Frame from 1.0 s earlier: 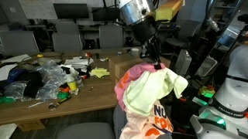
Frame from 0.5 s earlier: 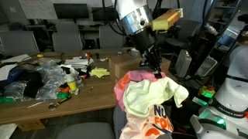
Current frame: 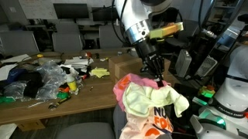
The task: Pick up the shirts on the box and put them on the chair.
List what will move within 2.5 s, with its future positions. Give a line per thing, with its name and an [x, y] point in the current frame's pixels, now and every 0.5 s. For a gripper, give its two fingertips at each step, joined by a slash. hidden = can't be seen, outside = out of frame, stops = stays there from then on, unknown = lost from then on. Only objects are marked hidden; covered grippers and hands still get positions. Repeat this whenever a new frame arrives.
pale green shirt: [151, 98] [151, 98] [150, 98] [150, 98] [146, 99] [145, 98]
gripper: [162, 85]/[161, 86] [164, 85]/[163, 86] [164, 84]/[163, 85] [164, 82]/[162, 83] [167, 78]/[158, 84] [167, 71]/[154, 78]

